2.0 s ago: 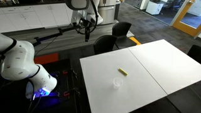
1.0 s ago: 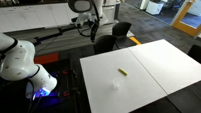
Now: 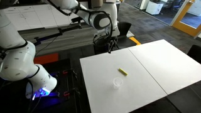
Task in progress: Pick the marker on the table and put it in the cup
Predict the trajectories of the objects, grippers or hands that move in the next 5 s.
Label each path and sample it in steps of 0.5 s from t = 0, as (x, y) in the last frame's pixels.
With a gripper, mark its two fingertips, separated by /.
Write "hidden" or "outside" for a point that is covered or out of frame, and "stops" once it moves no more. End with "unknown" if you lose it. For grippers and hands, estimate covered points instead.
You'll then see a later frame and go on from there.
gripper: (110, 53)/(115, 47) (111, 53)/(115, 47) (115, 54)/(119, 48) (120, 57)/(124, 52) (120, 63)/(125, 58) (120, 69)/(125, 65) (120, 73)/(124, 68) (120, 72)/(125, 68) (122, 71)/(127, 67) (121, 72)/(126, 68) (121, 73)/(126, 69)

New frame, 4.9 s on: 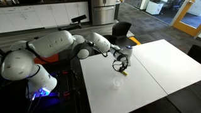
yellow marker: (123, 72) (123, 72) (123, 72) (124, 71) (128, 63) (125, 57) (120, 55) (115, 57) (116, 62) (116, 66) (117, 67)
gripper: (121, 73)/(126, 69) (121, 74)/(125, 70) (122, 74)/(124, 71) (124, 72)/(125, 72) (127, 65)/(128, 64) (126, 57)/(127, 56) (119, 56)/(120, 55) (115, 58)/(116, 57) (115, 62)/(117, 62) (115, 66)/(117, 66) (115, 67)/(117, 67)

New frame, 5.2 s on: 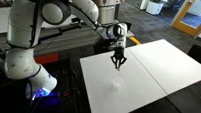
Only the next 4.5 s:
yellow marker: (117, 68) (120, 73) (120, 76) (118, 79) (119, 81) (121, 81) (122, 81) (120, 82) (117, 84) (117, 84)
gripper: (116, 69)/(119, 69) (119, 74)/(121, 74) (119, 77)/(121, 77) (117, 80)/(119, 80) (117, 82)/(119, 82) (120, 82)/(122, 82) (121, 81)/(123, 81) (120, 80)/(123, 80) (119, 77)/(127, 77) (117, 70)/(127, 71)

